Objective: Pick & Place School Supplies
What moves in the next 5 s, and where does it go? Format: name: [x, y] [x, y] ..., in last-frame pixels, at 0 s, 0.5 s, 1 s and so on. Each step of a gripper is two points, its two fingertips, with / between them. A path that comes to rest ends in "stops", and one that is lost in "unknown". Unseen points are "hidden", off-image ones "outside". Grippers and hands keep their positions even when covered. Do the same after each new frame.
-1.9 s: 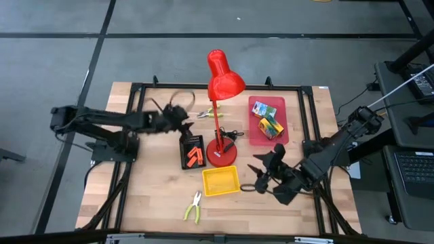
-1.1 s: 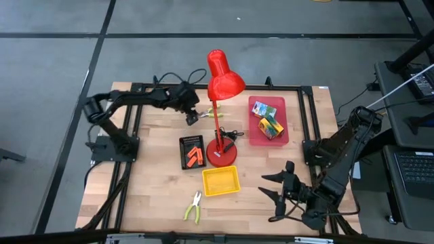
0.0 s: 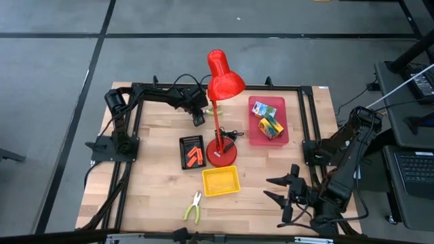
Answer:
green-handled pliers: [211, 112] [206, 129] [201, 146] [204, 169] [218, 176] [223, 178] stops
robot's left gripper: [201, 113]/[202, 116] [191, 112]/[192, 114] [173, 123]/[174, 125] [186, 171]/[187, 173] [202, 179]/[203, 181] [207, 181]/[207, 183] [210, 183]/[210, 185] [210, 183]/[210, 185] [210, 177]/[211, 185] [194, 188]/[196, 196] [189, 207]/[193, 215]
robot's right gripper: [264, 191]/[267, 180] [267, 194]/[269, 183] [270, 198]/[272, 186] [272, 201]/[274, 190] [272, 202]/[274, 191] [273, 203]/[275, 192] [274, 204]/[275, 193] [276, 206]/[277, 194] [277, 209]/[278, 198] [280, 210]/[280, 198] [280, 212]/[280, 200]

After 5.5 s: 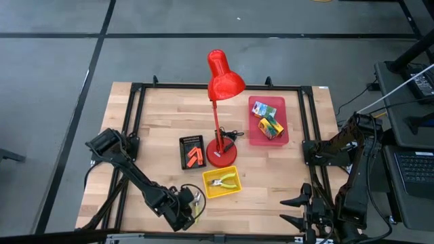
green-handled pliers: [223, 182] [228, 182] [232, 183] [233, 182] [226, 183] [212, 185] [214, 183] [216, 181] [216, 179] stops
green-handled pliers: [194, 207] [203, 194] [217, 182] [230, 177] [229, 180] hidden hidden hidden hidden [216, 178] [216, 177]
yellow plastic basket: [222, 182] [227, 183] [231, 184] [230, 183] [225, 182] [212, 184] [214, 182] [215, 180] stops
robot's left gripper: [187, 205]/[190, 211] [191, 197]/[192, 198] [216, 175]/[216, 176] [228, 175]/[228, 176] [220, 180]/[220, 181] [208, 180]/[208, 181] [212, 178]/[211, 179] [215, 175]/[214, 176] [218, 170]/[214, 175] [216, 161]/[214, 166] [182, 142]/[182, 143]

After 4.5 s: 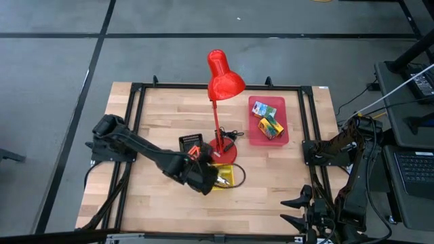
robot's left gripper: [216, 161]/[214, 166] [182, 142]/[182, 143] [173, 139]/[173, 139] [175, 142]/[175, 142] [179, 140]/[179, 140] [185, 148]/[185, 148] [192, 142]/[192, 142] [177, 141]/[177, 141] [173, 137]/[173, 138] stops
robot's right gripper: [280, 214]/[281, 202] [281, 214]/[281, 202] [280, 215]/[281, 203] [281, 216]/[281, 204] [281, 218]/[281, 206] [283, 219]/[283, 206] [284, 215]/[284, 202] [284, 215]/[284, 202] [277, 214]/[278, 201] [233, 191]/[235, 180] [223, 159]/[222, 148]

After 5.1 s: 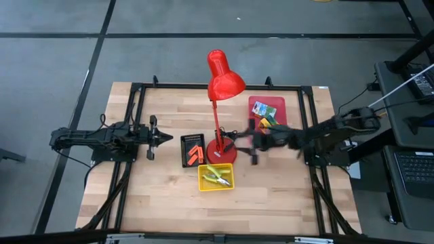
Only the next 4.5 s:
robot's right gripper: [230, 151]/[229, 140] [260, 145]/[259, 135] [272, 158]/[269, 147] [274, 152]/[272, 142] stops

